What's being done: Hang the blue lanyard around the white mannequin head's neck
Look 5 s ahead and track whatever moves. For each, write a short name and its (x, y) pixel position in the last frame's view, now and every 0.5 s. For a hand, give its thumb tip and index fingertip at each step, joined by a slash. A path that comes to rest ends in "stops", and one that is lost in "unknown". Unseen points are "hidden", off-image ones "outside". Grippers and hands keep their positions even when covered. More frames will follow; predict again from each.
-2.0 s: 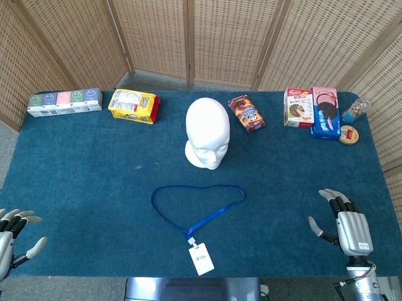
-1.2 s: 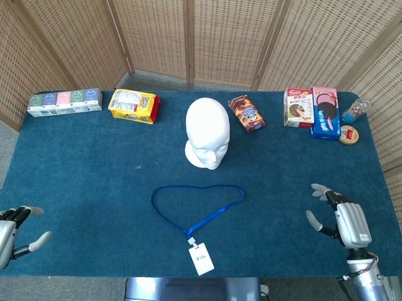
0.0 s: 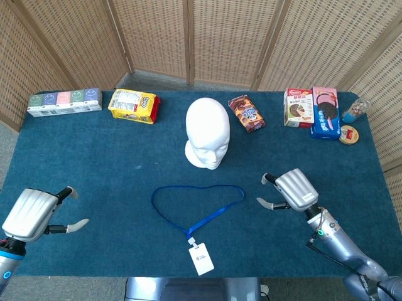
left robot hand: (88, 220)/(76, 197) (89, 219)/(77, 198) (88, 221)/(76, 199) (88, 222)/(77, 201) (87, 223)/(76, 202) (86, 223)/(74, 204) (85, 223)/(74, 204) (84, 223)/(73, 205) stops
right robot hand: (258, 199)/(263, 183) (249, 202)/(254, 186) (254, 199)/(251, 188) (254, 199)/(247, 191) (251, 201)/(243, 193) (249, 202)/(240, 193) (248, 201)/(239, 193) (245, 201)/(237, 193) (242, 201)/(234, 193) (240, 200)/(233, 193) (237, 197)/(233, 193)

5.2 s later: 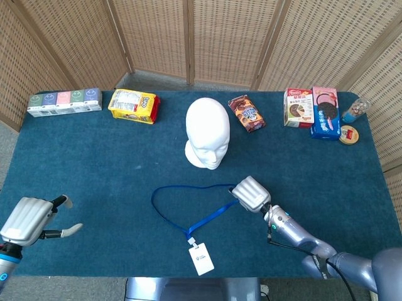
left robot hand: (82, 224)/(70, 207) (80, 224)/(69, 206) (83, 223)/(72, 203) (103, 220)/(101, 195) (115, 212)/(131, 197) (129, 212)/(144, 198) (142, 208)/(153, 199) (152, 205)/(160, 198) (156, 204)/(163, 198) stops

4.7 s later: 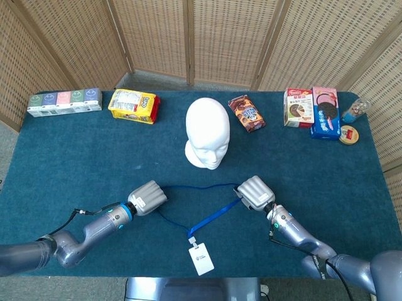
blue lanyard with badge: (199, 226) (200, 226) (200, 226) (198, 224) (195, 220) (193, 199) (192, 182) (191, 173) (190, 159) (188, 145) (186, 134)
left robot hand: (158, 205)/(165, 200) (160, 204)/(165, 201) (159, 203)/(163, 200) (156, 201)/(160, 198) (155, 191)/(156, 190) (151, 186)/(150, 185) (150, 174)/(148, 172) (153, 162)/(152, 160) (156, 147)/(155, 145) (157, 130)/(155, 128) (157, 118)/(155, 116)
right robot hand: (241, 197)/(237, 194) (242, 197)/(239, 193) (242, 196)/(239, 193) (240, 196)/(237, 193) (237, 194)/(236, 191) (239, 186)/(237, 184) (241, 175)/(241, 172) (239, 162)/(238, 159) (237, 147)/(235, 144) (234, 130)/(233, 127) (228, 115)/(227, 112)

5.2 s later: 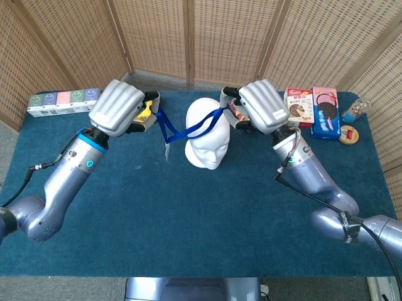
blue lanyard with badge: (185, 129) (180, 122) (180, 119) (181, 113) (181, 111) (184, 116) (188, 122) (194, 128) (196, 133) (198, 135) (199, 137)
left robot hand: (156, 114)/(155, 112) (150, 105)/(148, 103) (148, 102)/(145, 100) (148, 99)/(146, 96) (149, 98)/(147, 95) (151, 106)/(149, 103) (154, 117)/(152, 114) (157, 127)/(155, 125) (159, 134)/(157, 132) (160, 136)/(158, 134) (161, 138)/(159, 135)
right robot hand: (225, 110)/(224, 107) (220, 103)/(219, 100) (222, 100)/(220, 96) (223, 92)/(222, 89) (225, 90)/(224, 87) (230, 98)/(229, 94) (236, 109)/(235, 106) (240, 118)/(239, 114) (244, 123)/(243, 120) (246, 125)/(246, 122) (247, 125)/(247, 122)

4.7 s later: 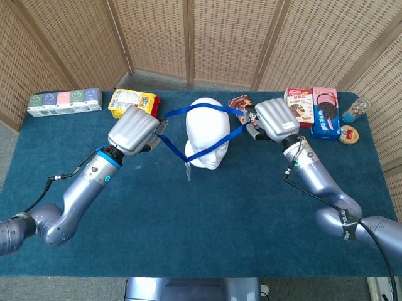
blue lanyard with badge: (199, 137) (199, 137) (201, 141) (204, 144) (209, 144) (209, 143) (209, 142) (209, 143) (210, 146) (203, 155) (197, 161)
left robot hand: (161, 136)/(158, 134) (161, 139)/(160, 135) (161, 141)/(160, 136) (161, 143)/(160, 137) (160, 142)/(158, 136) (158, 141)/(156, 135) (157, 140)/(153, 135) (156, 139)/(151, 135) (154, 138)/(149, 133) (152, 137)/(147, 133) (146, 137)/(140, 133)
right robot hand: (247, 125)/(247, 122) (247, 125)/(247, 122) (248, 126)/(248, 122) (248, 127)/(249, 123) (244, 127)/(248, 123) (236, 123)/(247, 122) (232, 120)/(245, 121) (234, 121)/(245, 121) (234, 124)/(246, 121) (236, 126)/(249, 119) (241, 123)/(253, 117)

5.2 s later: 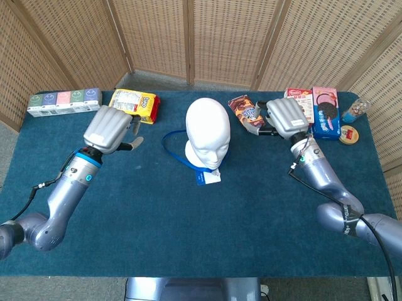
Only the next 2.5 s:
left robot hand: (142, 138)/(135, 134) (115, 157)/(106, 152) (84, 187)/(73, 183) (64, 216)/(53, 214) (58, 228)/(47, 226) (55, 227)/(45, 226)
right robot hand: (244, 120)/(255, 117) (267, 134)/(276, 129) (289, 159)/(297, 153) (306, 185)/(314, 180) (314, 196)/(323, 192) (315, 198)/(323, 194)

